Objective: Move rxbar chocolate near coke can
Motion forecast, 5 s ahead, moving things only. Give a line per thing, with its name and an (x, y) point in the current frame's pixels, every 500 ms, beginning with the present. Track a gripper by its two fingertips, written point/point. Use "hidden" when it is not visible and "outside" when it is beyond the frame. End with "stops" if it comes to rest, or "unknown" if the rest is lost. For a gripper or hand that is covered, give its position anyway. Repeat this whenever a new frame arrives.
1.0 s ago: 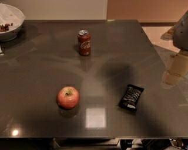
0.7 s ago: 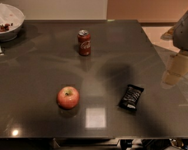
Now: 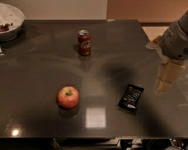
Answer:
black chocolate rxbar: (131, 98) (131, 98) (131, 98) (131, 98) (131, 98) (131, 98) (131, 98) (132, 99) (129, 95) (129, 92) (126, 86)
robot gripper: (147, 47)/(158, 94) (133, 57)/(152, 102) (123, 66)/(151, 108) (118, 72)/(150, 110) (115, 76)/(150, 113) (116, 82)/(148, 114) (120, 91)/(145, 113) (124, 94)/(140, 108) (123, 92)/(134, 102) (123, 89)/(134, 99) (120, 82)/(129, 91)

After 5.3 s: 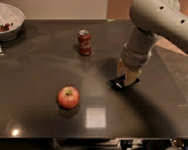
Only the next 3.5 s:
black chocolate rxbar: (124, 81) (119, 74) (113, 66) (108, 61) (104, 56) (102, 53) (100, 52) (99, 54)
robot gripper: (119, 77)/(126, 85) (114, 69)/(120, 76) (109, 61)/(114, 68) (104, 56)/(109, 63) (100, 52)/(105, 59) (99, 49)/(102, 56) (98, 47)/(101, 53) (96, 40)/(102, 59)

